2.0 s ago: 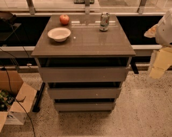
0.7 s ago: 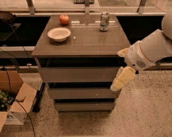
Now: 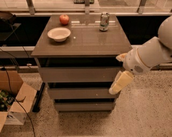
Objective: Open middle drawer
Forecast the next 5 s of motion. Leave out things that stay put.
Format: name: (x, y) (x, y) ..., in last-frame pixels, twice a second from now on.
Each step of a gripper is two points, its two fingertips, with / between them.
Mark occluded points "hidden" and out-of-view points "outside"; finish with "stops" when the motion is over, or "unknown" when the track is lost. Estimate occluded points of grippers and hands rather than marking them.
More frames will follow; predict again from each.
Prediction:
robot gripper: (111, 93)/(116, 58) (108, 99)/(114, 67) (106, 105)/(112, 75) (106, 105)/(112, 76) (103, 106)/(109, 79) (100, 107)/(107, 83) (98, 107)/(105, 86) (98, 108)/(105, 86) (97, 106)/(106, 86) (96, 103)/(106, 84) (95, 101)/(105, 83)

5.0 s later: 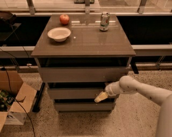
gray drawer: (84, 91) (84, 91) (84, 91) (84, 92) (84, 94) (84, 94) (84, 94) (84, 95) (84, 97) (84, 98) (84, 99)
robot gripper: (95, 101)/(105, 83) (96, 99)/(104, 84) (96, 97)/(102, 85) (96, 98)/(101, 88) (97, 98)/(100, 92) (96, 101)/(101, 90) (97, 106)/(103, 87) (98, 105)/(102, 93) (99, 106)/(101, 98) (99, 109)/(100, 100) (98, 112)/(100, 101)

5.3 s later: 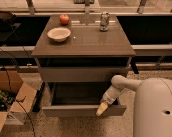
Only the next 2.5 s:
gray drawer: (84, 100) (84, 100) (84, 100) (84, 102) (84, 104) (84, 105)
robot gripper: (98, 114)/(100, 102) (99, 117)/(102, 102) (101, 120)/(104, 102) (101, 123)/(103, 107) (101, 125)/(103, 112) (101, 127)/(103, 116)

